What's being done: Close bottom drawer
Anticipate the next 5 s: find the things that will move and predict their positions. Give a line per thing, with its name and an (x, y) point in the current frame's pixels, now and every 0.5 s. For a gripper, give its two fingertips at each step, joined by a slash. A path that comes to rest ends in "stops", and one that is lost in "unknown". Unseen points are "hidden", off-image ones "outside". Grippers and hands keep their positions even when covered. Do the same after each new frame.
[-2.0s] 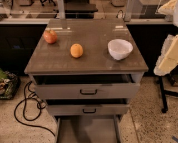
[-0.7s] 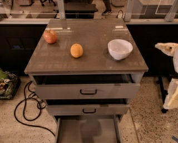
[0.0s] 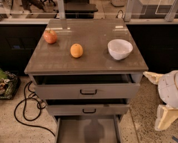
white robot gripper with cream fingers: (144, 73)/(156, 129) (141, 77)/(153, 131) (136, 86)/(147, 137) (132, 98)/(142, 142) (127, 107)/(137, 142) (124, 113)/(134, 142) (123, 115)/(133, 142) (123, 121)/(133, 142) (123, 127)/(133, 142) (122, 130)/(132, 142) (122, 133)/(131, 142)

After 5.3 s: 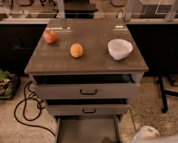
white robot gripper with cream fingers: (121, 135)/(130, 142) (119, 135)/(126, 142) (115, 136)/(122, 142) (114, 137)/(121, 142) (115, 138)/(120, 142) (113, 139)/(117, 142) (112, 142)/(114, 142) (111, 142)/(113, 142) stops

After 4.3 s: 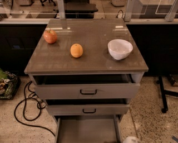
grey drawer with black handle: (88, 132) (88, 132) (88, 132) (88, 132) (88, 132) (88, 132) (88, 131) (88, 129) (88, 127) (88, 126) (88, 124)
white robot gripper with cream fingers: (111, 142)/(112, 142) (111, 142)/(112, 142) (110, 142)/(110, 142) (107, 142)/(107, 142) (103, 142)/(104, 142) (102, 142)/(103, 142) (101, 142)/(102, 142) (101, 142)/(101, 142) (100, 142)/(101, 142) (100, 142)/(101, 142) (100, 140)/(101, 142)

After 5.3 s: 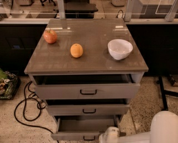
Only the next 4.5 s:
grey drawer with black handle: (88, 123) (88, 122) (88, 121) (88, 120) (88, 119) (88, 118) (88, 116) (88, 115) (88, 113) (88, 113)
white robot gripper with cream fingers: (100, 139)/(101, 140) (100, 137)/(101, 139) (100, 135)/(101, 137) (100, 134)/(101, 136) (100, 133)/(101, 135) (100, 132)/(101, 134) (100, 130)/(101, 132) (100, 128)/(101, 130) (99, 126)/(100, 128) (99, 125)/(100, 127)

